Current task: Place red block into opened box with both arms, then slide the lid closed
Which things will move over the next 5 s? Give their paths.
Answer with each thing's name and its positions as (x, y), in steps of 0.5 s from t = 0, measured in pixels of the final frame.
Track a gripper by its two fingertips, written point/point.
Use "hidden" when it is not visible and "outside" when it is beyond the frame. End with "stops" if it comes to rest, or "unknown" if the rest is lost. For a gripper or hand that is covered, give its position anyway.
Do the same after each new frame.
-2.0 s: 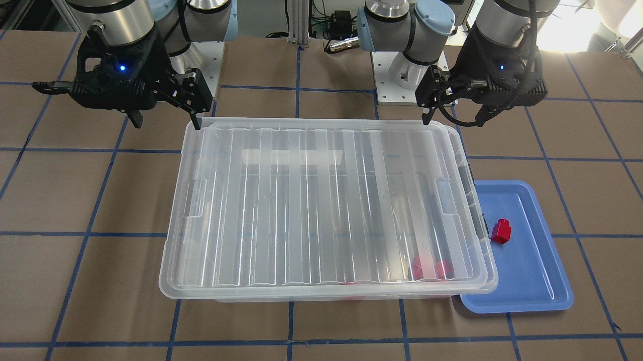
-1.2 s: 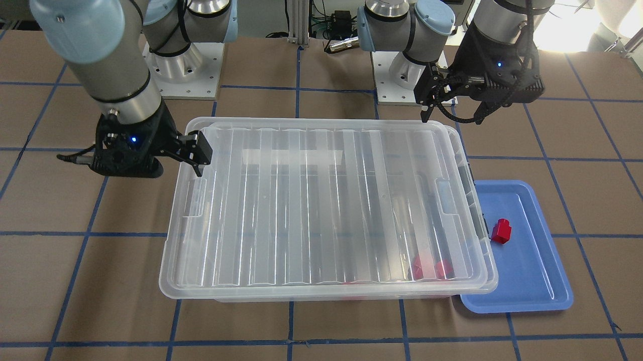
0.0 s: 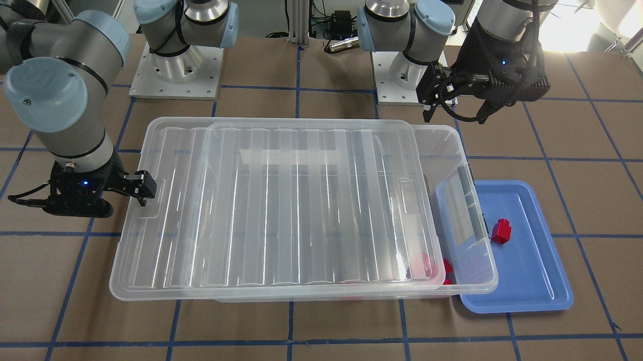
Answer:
red block: (501, 232) (501, 232) (501, 232) (501, 232) (501, 232) (501, 232) (501, 232) (512, 225) (529, 216) (508, 209) (468, 204)
clear ribbed plastic lid: (279, 206) (260, 205) (241, 205) (229, 205) stops
robot's left gripper: (476, 122)/(427, 120) (495, 129)/(447, 125) (556, 159)/(513, 152) (571, 197)/(533, 186) (555, 218)/(521, 206) (529, 230)/(498, 219) (509, 238)/(481, 227) (504, 240)/(492, 235) (533, 227)/(519, 222) (498, 204)/(483, 201) (445, 194)/(431, 192)
robot's right gripper: (141, 201)/(93, 198) (107, 199)/(58, 195) (95, 198)/(45, 194) (89, 197)/(39, 194) (90, 176)/(37, 173) (135, 138)/(81, 138) (148, 134)/(95, 134) (151, 129)/(98, 129) stops

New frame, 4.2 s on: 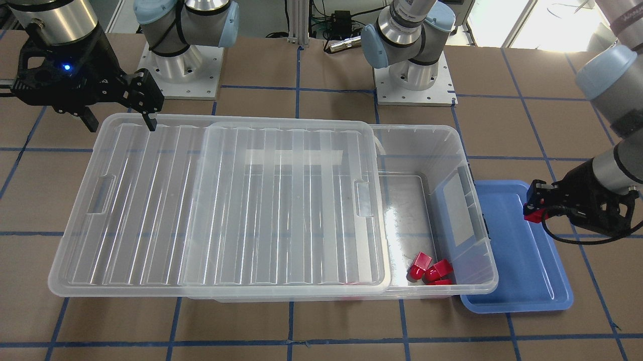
red block: (535, 213) (494, 207) (454, 202) (418, 198) (414, 202) (410, 206) (406, 209) stops
clear ribbed plastic lid: (229, 205) (229, 205) (229, 205) (229, 205) (229, 205) (229, 205) (229, 205) (229, 205) (236, 205) (267, 205) (297, 205)
robot's left gripper: (535, 218)/(521, 213) (472, 198)/(456, 195) (437, 197)/(423, 196) (420, 199)/(406, 198) (418, 203)/(405, 203) (415, 206)/(403, 206) (415, 207)/(401, 207) (426, 207)/(397, 207) (449, 190)/(410, 189) (467, 148)/(422, 146) (466, 129)/(420, 127)
robot's right gripper: (152, 127)/(98, 128) (153, 127)/(99, 128) (153, 128)/(100, 128) (134, 133)/(80, 134) (75, 133)/(20, 135) (56, 132)/(2, 134) (63, 144)/(14, 145) (79, 170)/(35, 171) (86, 170)/(42, 171) (113, 175)/(71, 176) (153, 182)/(111, 183)

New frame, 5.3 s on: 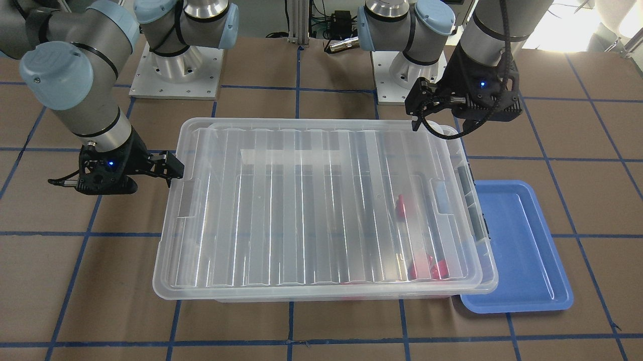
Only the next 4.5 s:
robot's right gripper: (172, 185)/(129, 186) (171, 187)/(128, 189) (168, 157)/(117, 158) (188, 135)/(135, 134) (187, 131)/(134, 130) stops

